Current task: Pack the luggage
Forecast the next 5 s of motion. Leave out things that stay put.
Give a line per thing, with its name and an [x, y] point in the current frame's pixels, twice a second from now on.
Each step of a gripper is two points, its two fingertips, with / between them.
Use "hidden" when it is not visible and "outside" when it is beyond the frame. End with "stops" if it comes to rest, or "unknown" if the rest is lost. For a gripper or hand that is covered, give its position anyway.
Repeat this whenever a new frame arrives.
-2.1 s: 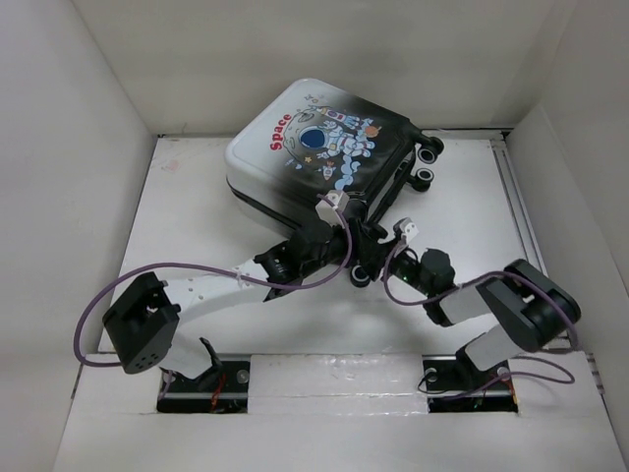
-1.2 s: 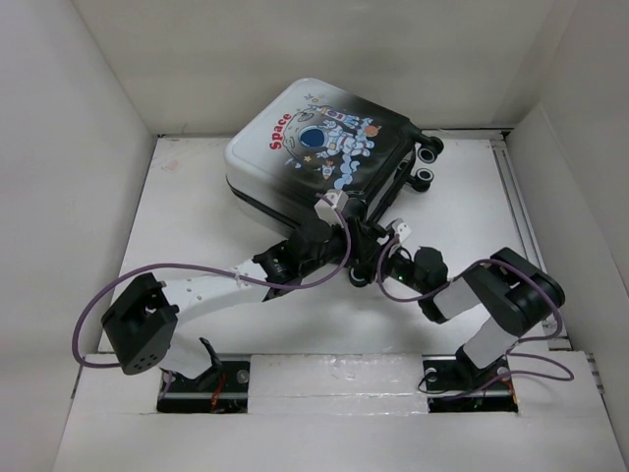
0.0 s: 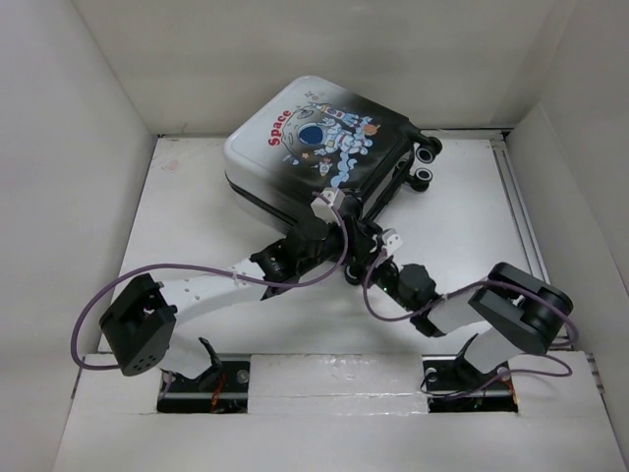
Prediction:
robot's left gripper: [359, 238]/[374, 240] [358, 243]/[372, 245] [357, 234]/[380, 238] [296, 215]/[327, 215] [318, 255]/[337, 257] [333, 247]/[351, 249] [341, 248]/[343, 248] [330, 246]/[333, 247] [308, 245]/[310, 245] [288, 244]/[290, 243] [287, 245]/[289, 244]
robot's right gripper: [344, 257]/[345, 256] [328, 261]/[330, 260] [298, 284]/[319, 269] [324, 278]/[331, 273] [347, 227]/[380, 212] [347, 228]/[374, 210] [348, 234]/[364, 220] [352, 236]/[370, 223] [363, 242]/[372, 234] [347, 249]/[368, 226] [305, 249]/[325, 225]

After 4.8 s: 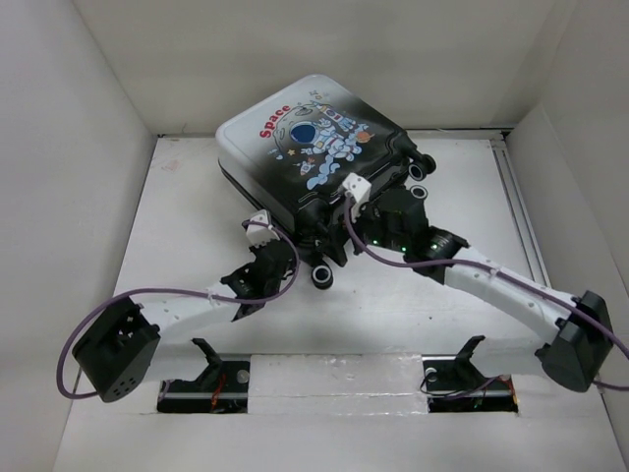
robot's left gripper: [287, 245]/[289, 244] [285, 246]/[288, 245] [289, 253]/[291, 253] [283, 249]/[285, 248] [280, 249]/[282, 248] [267, 246]/[269, 245] [266, 246]/[268, 245] [266, 246]/[268, 244] [273, 251]/[276, 250] [284, 256]/[286, 255] [233, 245]/[252, 228]
robot's right gripper: [318, 246]/[337, 220] [307, 237]/[319, 226] [323, 243]/[336, 231] [332, 245]/[345, 232] [333, 248]/[347, 234] [322, 254]/[344, 231] [304, 253]/[326, 227] [301, 256]/[317, 242] [315, 259]/[329, 248] [331, 268]/[345, 256] [333, 268]/[347, 256]

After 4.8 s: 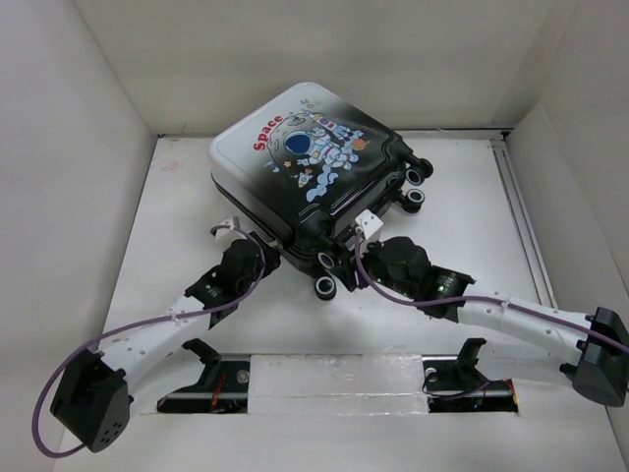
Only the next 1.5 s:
robot's left gripper: [265, 256]/[275, 250] [227, 234]/[251, 216] [261, 221]/[286, 219] [261, 229]/[282, 236]
robot's right gripper: [333, 267]/[346, 255] [328, 277]/[353, 253] [385, 242]/[416, 217] [433, 250]/[465, 236]

